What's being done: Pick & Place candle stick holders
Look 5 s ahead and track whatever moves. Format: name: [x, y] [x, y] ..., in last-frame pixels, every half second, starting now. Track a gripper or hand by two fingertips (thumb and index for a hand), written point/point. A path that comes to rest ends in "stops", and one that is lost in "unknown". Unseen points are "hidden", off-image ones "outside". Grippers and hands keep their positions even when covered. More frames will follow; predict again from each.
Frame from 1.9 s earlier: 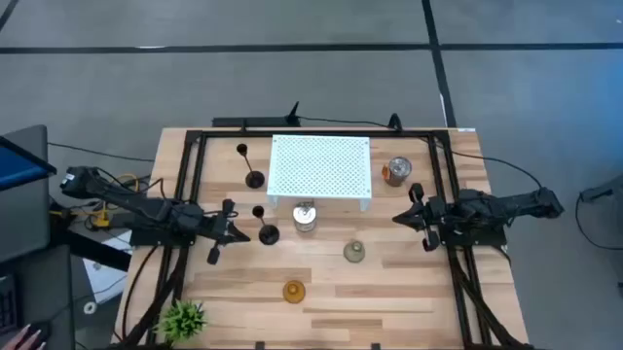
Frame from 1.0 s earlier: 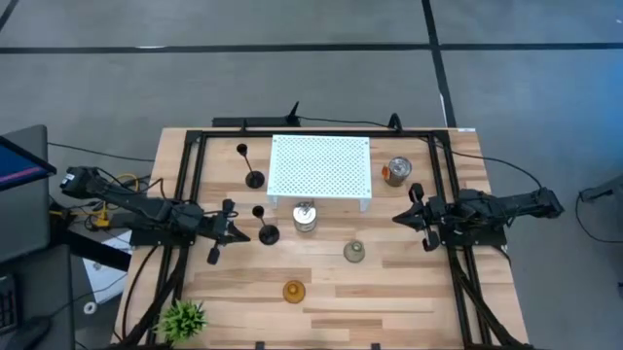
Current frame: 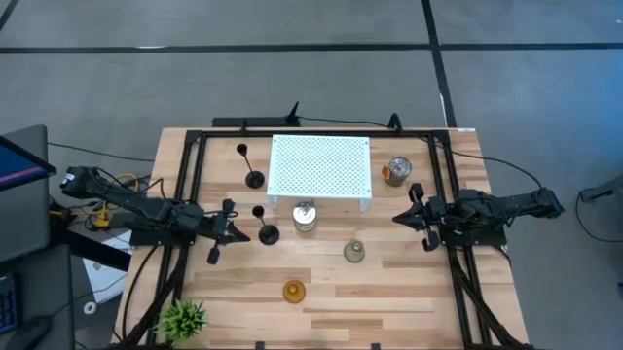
human hand on the right: outside outside outside outside outside [513, 65]/[510, 75] [519, 61]/[522, 70] outside outside outside outside
robot's left gripper: [250, 240]/[250, 240] [250, 240]/[250, 240] [250, 240]/[250, 240] [251, 240]/[251, 240] [251, 239]/[251, 239] [252, 239]/[252, 239] [252, 238]/[252, 238] [257, 214]/[257, 214] [255, 194]/[255, 194] [250, 180]/[250, 180] [243, 174]/[243, 174]

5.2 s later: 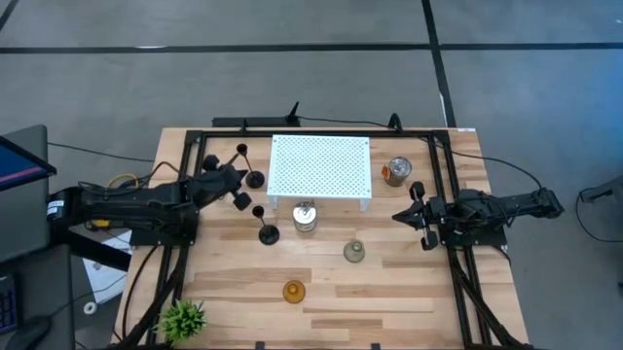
tall black metal candlestick holder: [250, 166] [250, 166] [250, 166] [250, 166] [250, 166] [250, 166] [251, 164] [251, 145] [284, 133] [289, 126] [291, 128]
robot's left gripper: [246, 170]/[246, 170] [244, 165]/[249, 171] [242, 154]/[254, 163] [247, 150]/[258, 158] [250, 152]/[255, 156] [252, 158]/[252, 158] [253, 157]/[253, 158] [251, 135]/[252, 136] [290, 125]/[290, 125] [291, 116]/[291, 116] [294, 119]/[294, 119]

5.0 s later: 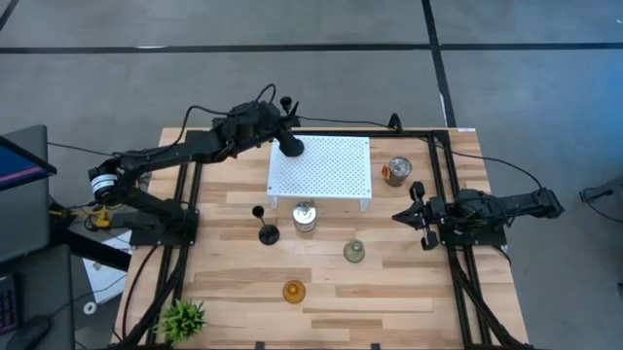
robot's left gripper: [294, 119]/[294, 119] [293, 118]/[295, 120] [293, 117]/[295, 120] [289, 110]/[296, 118] [283, 107]/[292, 118] [266, 119]/[274, 131] [263, 168]/[263, 169] [251, 200]/[250, 200] [254, 217]/[254, 217] [255, 228]/[255, 228] [258, 229]/[257, 231]

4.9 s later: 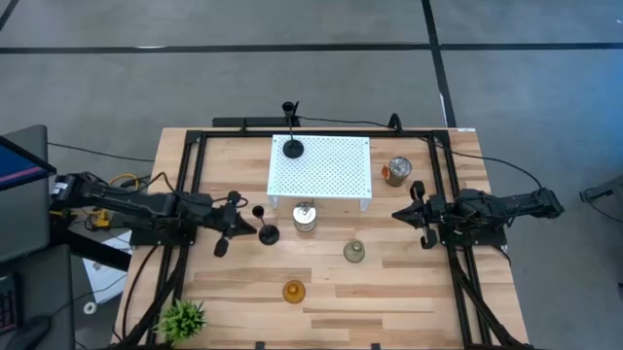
black metal candlestick holder: [266, 226] [266, 226] [266, 226] [266, 226] [266, 225] [276, 212] [284, 177] [289, 155] stops
robot's left gripper: [256, 230]/[256, 231] [263, 221]/[262, 229] [272, 219]/[271, 230] [272, 222]/[271, 229] [272, 224]/[272, 225] [284, 211]/[284, 212] [291, 172]/[292, 173] [298, 152]/[298, 152] stops

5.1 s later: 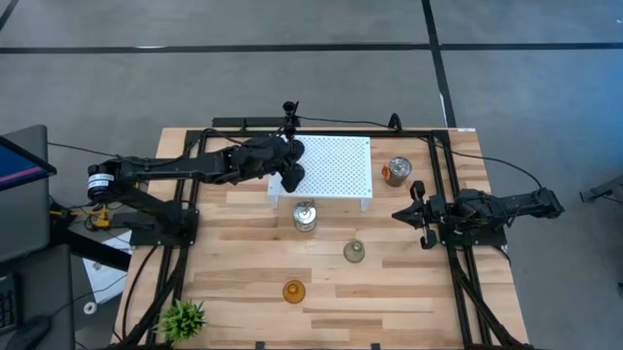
robot's left gripper: [297, 154]/[298, 155] [296, 152]/[299, 156] [291, 146]/[298, 154] [278, 155]/[283, 164] [276, 163]/[277, 169] [279, 183]/[279, 184] [279, 221]/[279, 221] [278, 234]/[278, 234] stops
robot's right gripper: [392, 215]/[392, 215] [392, 215]/[392, 215] [392, 215]/[392, 215] [392, 215]/[392, 215] [392, 215]/[392, 215] [392, 215]/[392, 215] [392, 215]/[392, 215] [392, 215]/[392, 215] [391, 221]/[391, 221] [385, 227]/[385, 227] [370, 240]/[370, 240]

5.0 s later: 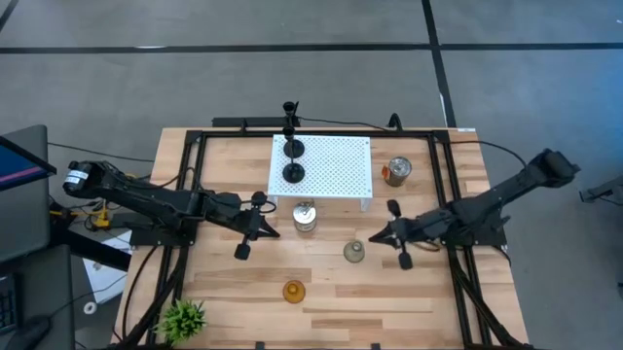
green glass candlestick holder: [354, 251] [354, 251] [354, 252] [354, 253] [351, 249] [341, 223] [330, 183] [326, 163] [326, 156] [326, 150] [324, 151]
robot's right gripper: [368, 241]/[368, 241] [359, 250]/[359, 247] [358, 258]/[356, 249] [359, 251]/[358, 249] [358, 243]/[358, 243] [346, 216]/[346, 216] [336, 175]/[336, 175] [330, 154]/[330, 154] [322, 145]/[322, 145] stops

